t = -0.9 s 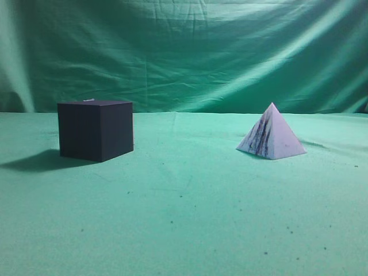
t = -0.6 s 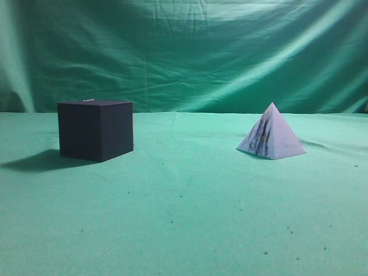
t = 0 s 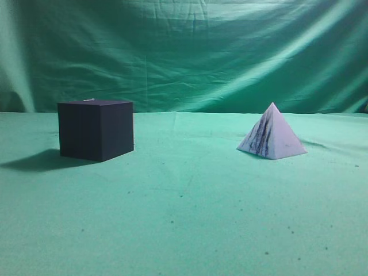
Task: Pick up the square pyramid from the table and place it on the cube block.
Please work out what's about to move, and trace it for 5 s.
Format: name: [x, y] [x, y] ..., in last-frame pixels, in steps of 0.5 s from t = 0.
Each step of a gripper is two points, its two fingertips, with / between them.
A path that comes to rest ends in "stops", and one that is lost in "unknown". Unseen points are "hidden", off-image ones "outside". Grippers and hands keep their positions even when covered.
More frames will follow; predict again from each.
white marbled square pyramid: [271, 136] [271, 136] [271, 136] [271, 136] [271, 136] [271, 136] [274, 136] [273, 117] [239, 34] [131, 14] [118, 41]
black robot gripper: outside outside outside [275, 43]/[316, 49] [260, 102]/[317, 101] [250, 142]/[306, 137] [255, 151]/[300, 143] [256, 133]/[295, 123] [221, 45]/[261, 38] [110, 19]/[158, 12] [96, 13]/[145, 10]

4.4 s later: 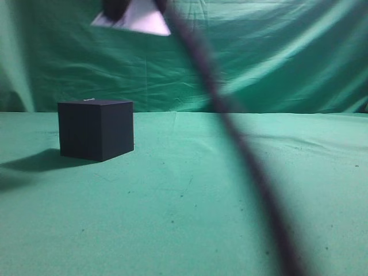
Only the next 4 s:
white marbled square pyramid: [134, 9] [121, 36] [108, 62] [97, 83] stops
black robot gripper: [113, 20]/[160, 12] [99, 14]/[147, 10] [85, 8]/[135, 9] [74, 3]/[124, 7] outside outside outside outside outside

